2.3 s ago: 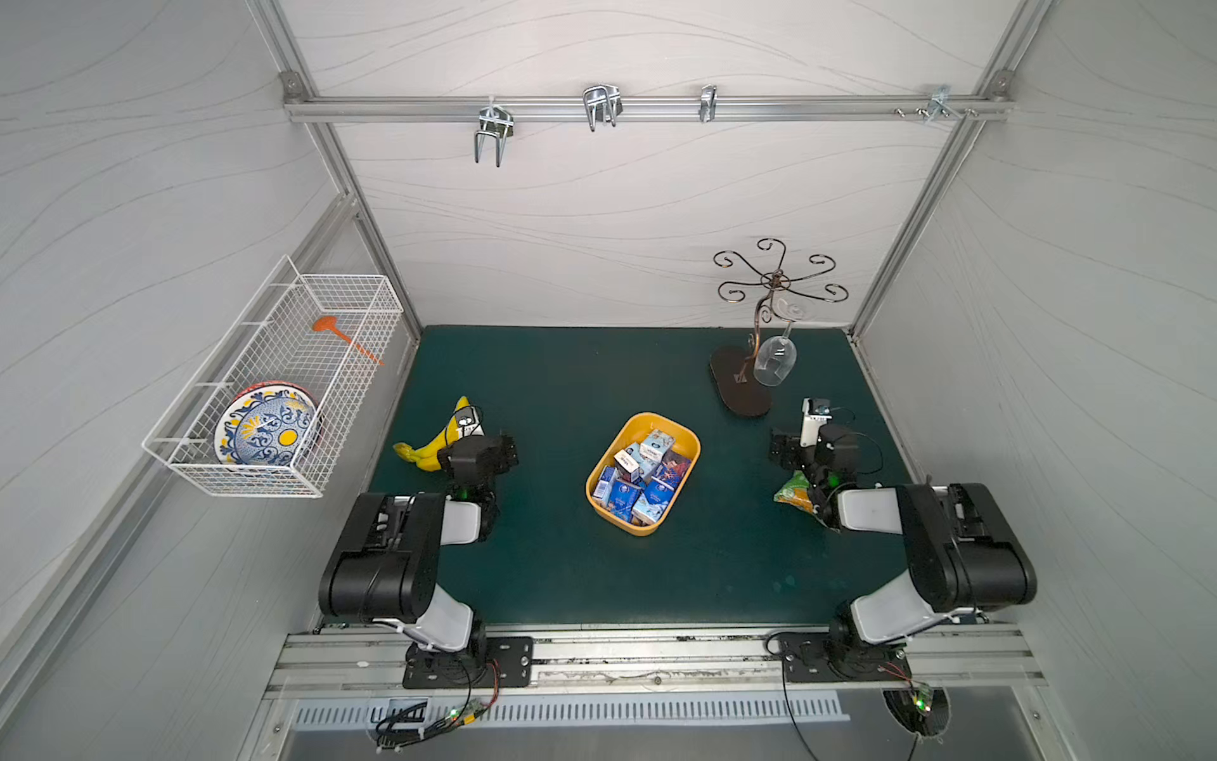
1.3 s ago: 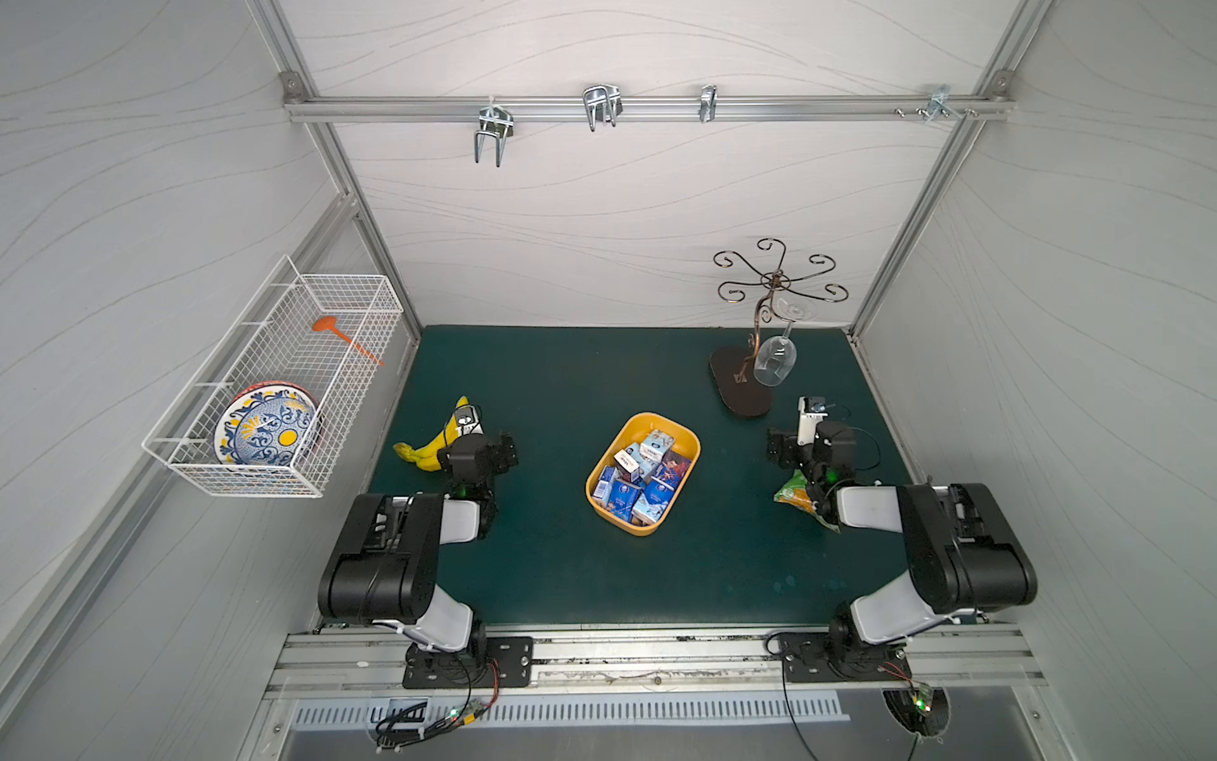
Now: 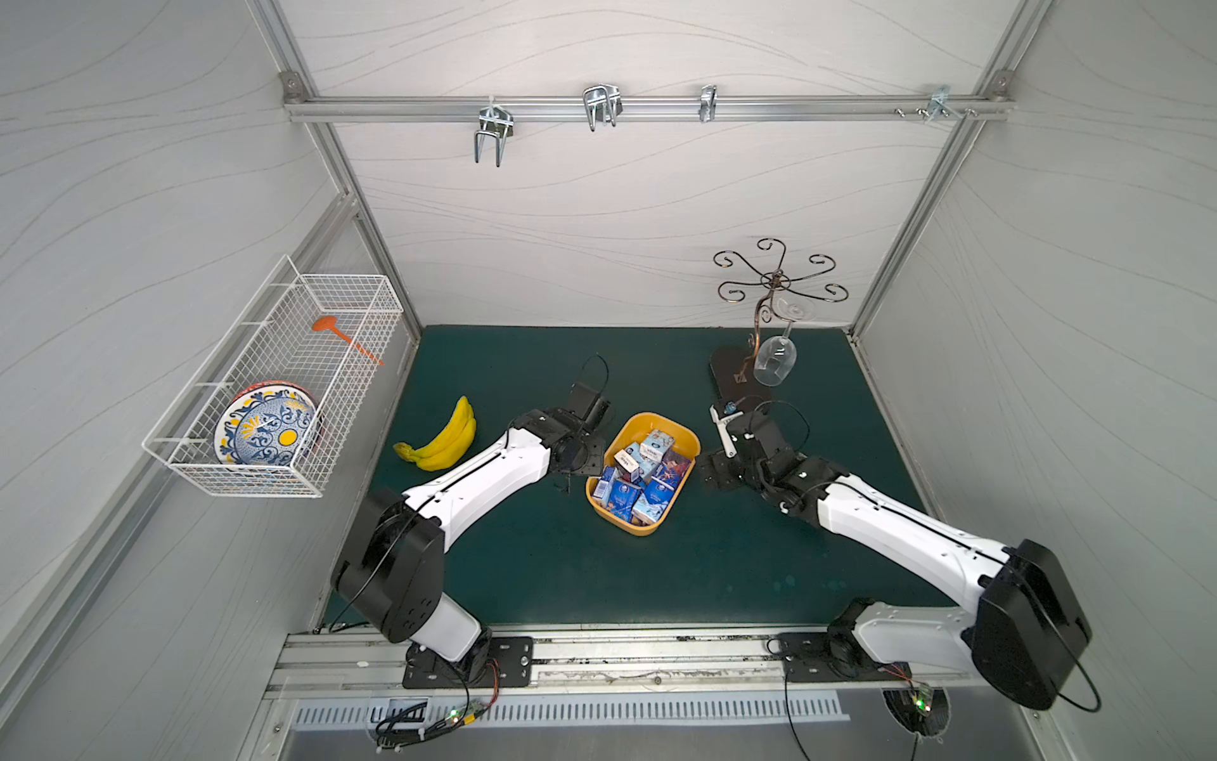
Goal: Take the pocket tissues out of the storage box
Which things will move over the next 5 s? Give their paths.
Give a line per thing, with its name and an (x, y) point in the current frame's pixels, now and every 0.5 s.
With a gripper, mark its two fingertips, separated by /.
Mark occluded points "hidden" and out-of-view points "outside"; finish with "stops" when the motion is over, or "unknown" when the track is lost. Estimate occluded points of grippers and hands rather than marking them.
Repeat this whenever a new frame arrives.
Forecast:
yellow storage box: (643, 474) (643, 474) (641, 464) (631, 459) (593, 457) stops
navy and red tissue pack: (669, 470) (669, 470) (667, 457) (656, 439) (614, 436) hidden hidden hidden hidden (626, 432) (656, 479)
light blue tissue pack: (654, 447) (654, 447) (646, 439) (629, 434) (588, 430) (582, 430) hidden hidden hidden (584, 432) (584, 432)
dark navy tissue pack: (675, 464) (675, 464) (671, 451) (656, 432) (614, 428) hidden hidden hidden hidden (610, 432) (610, 432)
bright blue tissue pack: (624, 497) (624, 497) (629, 491) (626, 487) (590, 483) stops
left gripper: (595, 470)/(605, 455) (603, 476)/(614, 460) (612, 472)/(622, 459) (603, 472)/(612, 459) (563, 474)/(572, 460) (549, 468)/(557, 455) (540, 463)/(547, 450) stops
right gripper: (707, 485)/(702, 466) (698, 497)/(692, 474) (696, 500)/(690, 476) (669, 493)/(662, 470) (633, 485)/(624, 466) (607, 482)/(595, 465) (591, 481)/(577, 467) (585, 481)/(570, 470) (599, 471)/(585, 458) (641, 438)/(631, 425) (668, 481)/(660, 467)

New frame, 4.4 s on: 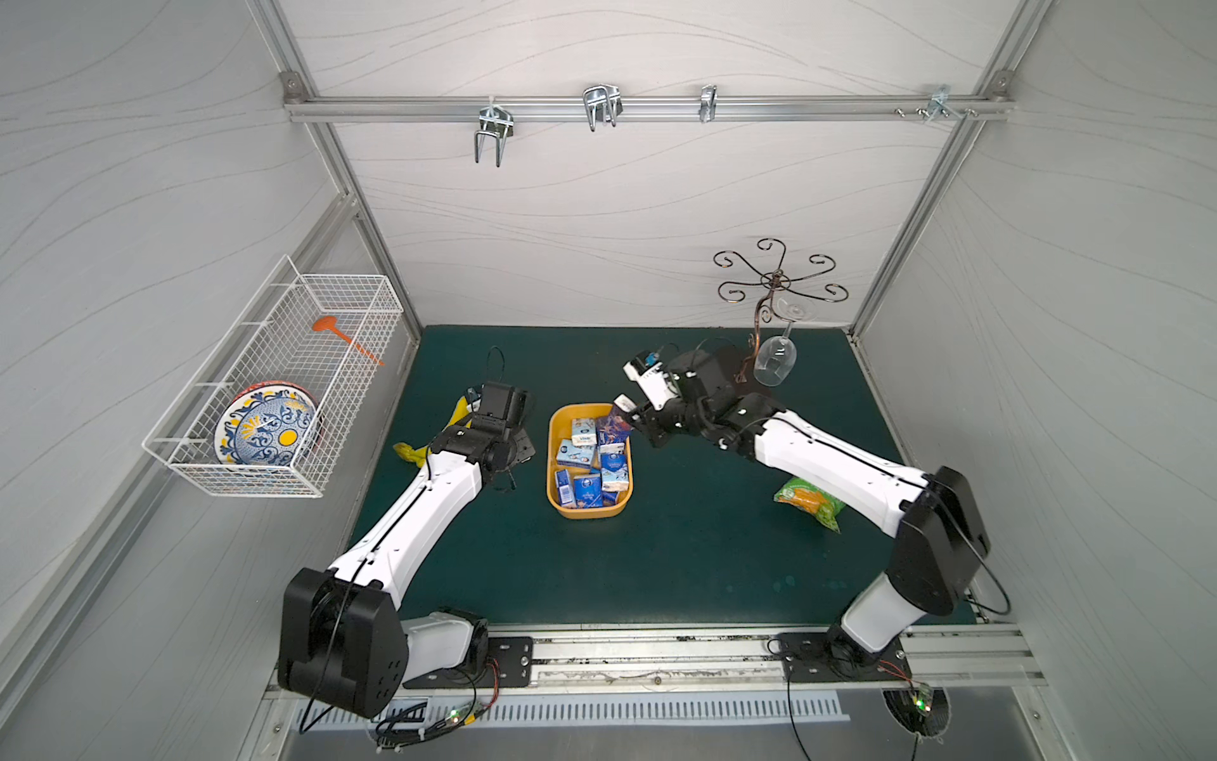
navy and red tissue pack: (620, 422) (650, 469) (666, 500) (658, 498) (654, 498) (655, 489) (660, 474) (660, 472) (661, 469) (660, 453) (660, 453)
right gripper: (635, 430)/(626, 417) (663, 472)/(654, 459) (678, 497)/(671, 484) (671, 487)/(666, 474) (664, 523)/(658, 498) (660, 506)/(655, 484) (663, 481)/(659, 462) (664, 470)/(660, 453) (667, 477)/(663, 459) (666, 460)/(662, 444) (635, 457)/(627, 441)

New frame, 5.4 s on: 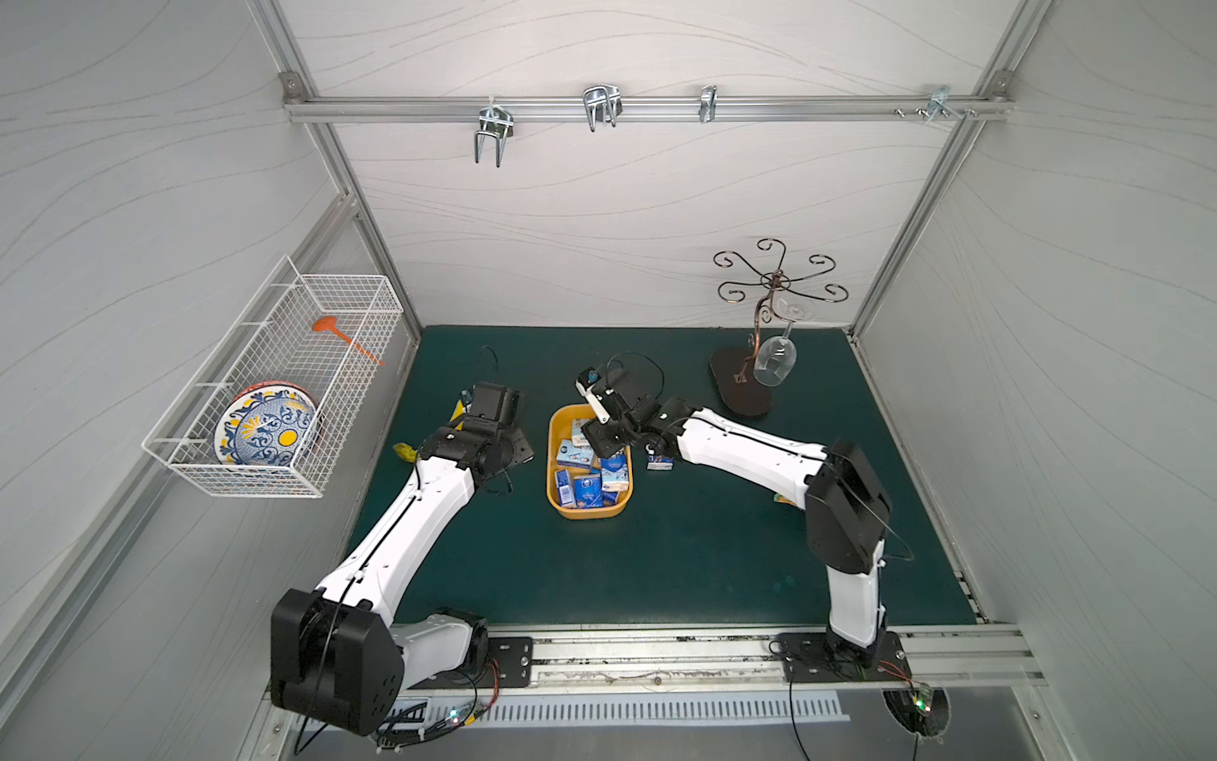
light blue tissue pack: (584, 432) hidden hidden hidden hidden hidden hidden hidden hidden hidden (690, 484)
right gripper: (603, 455)/(590, 439) (585, 458)/(571, 445) (578, 472)/(563, 459) (580, 466)/(567, 455) (597, 461)/(584, 450) (624, 462)/(612, 450) (668, 471)/(658, 456) (682, 492)/(672, 475) (690, 512)/(679, 493) (698, 506)/(690, 487) (701, 496)/(696, 478)

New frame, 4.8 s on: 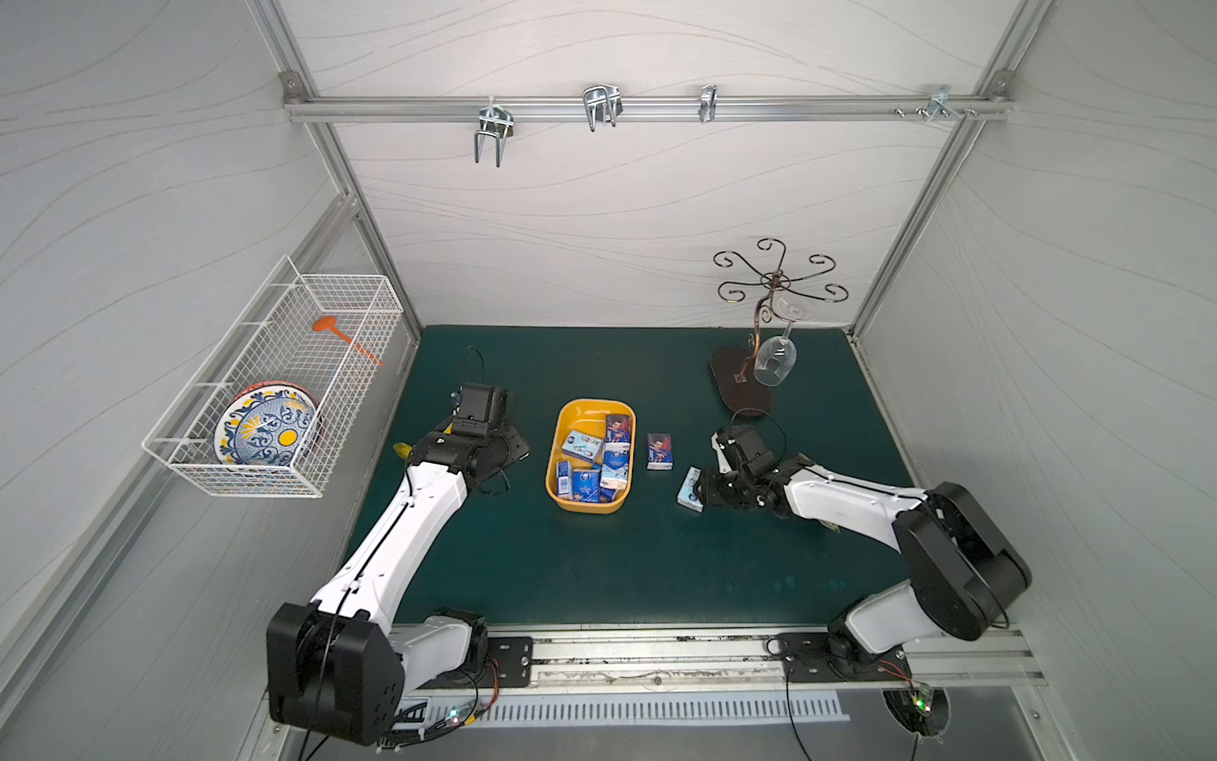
light blue tissue pack: (692, 489) (687, 474) (685, 462) stops
right gripper: (704, 502)/(698, 483) (697, 484)/(691, 468) (694, 470)/(689, 455) (692, 461)/(687, 446) (685, 458)/(678, 443) (647, 446)/(635, 435) (620, 441)/(605, 433) (613, 443)/(598, 438) (609, 443)/(595, 439) (607, 445)/(593, 441) (653, 439)/(639, 433)

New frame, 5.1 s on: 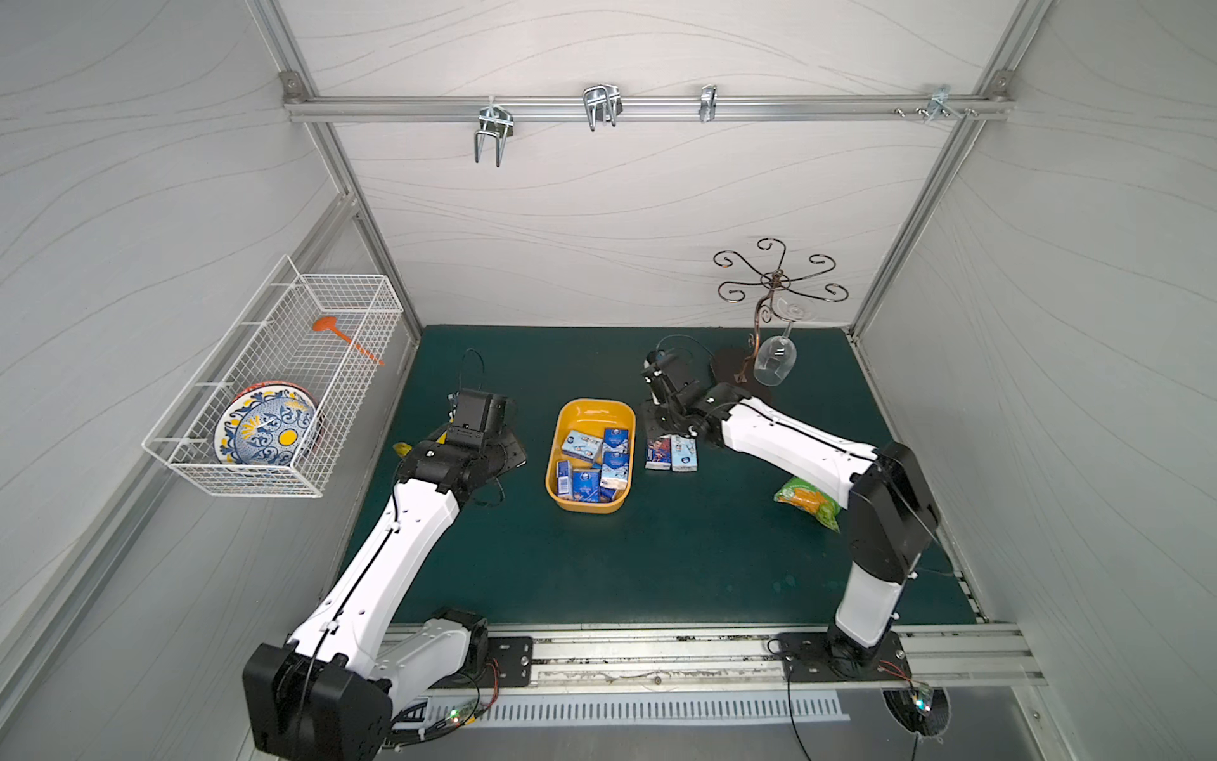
right gripper: (660, 438)/(646, 432) (726, 466)/(711, 462) (721, 469)/(704, 464) (727, 462)/(715, 451) (726, 462)/(720, 446) (718, 462)/(714, 446) (713, 459)/(710, 443) (705, 457)/(699, 442) (660, 457)/(648, 443) (612, 492)/(597, 475) (602, 497)/(586, 483)

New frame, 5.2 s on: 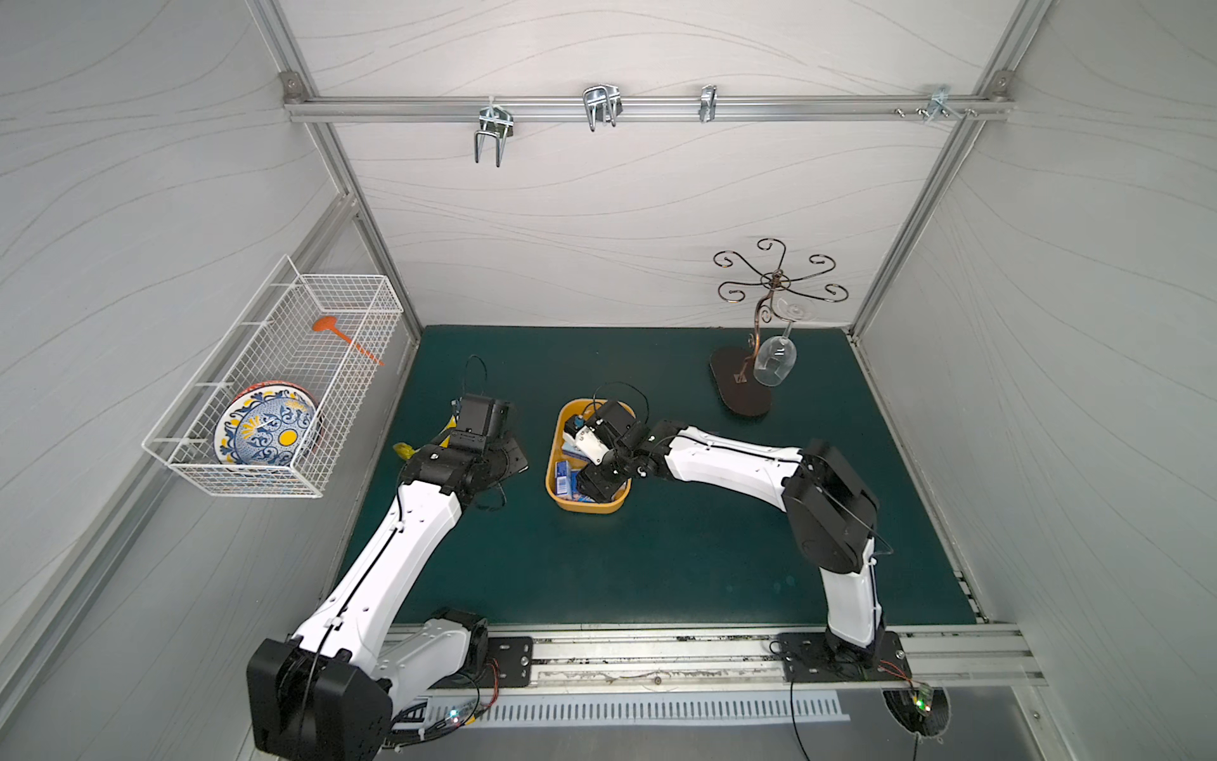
bright blue tissue pack: (586, 483) (585, 484) (582, 485) (604, 454) (641, 451) (656, 473) (656, 495) (656, 516) (649, 510) stops
right gripper: (599, 498)/(582, 485) (596, 496)/(579, 483) (597, 487)/(584, 476) (623, 458)/(613, 445) (661, 454)/(653, 441) (677, 473)/(669, 460) (676, 492)/(669, 479) (675, 511)/(669, 497) (664, 515)/(659, 500) (658, 510)/(654, 493) (654, 515)/(651, 498)

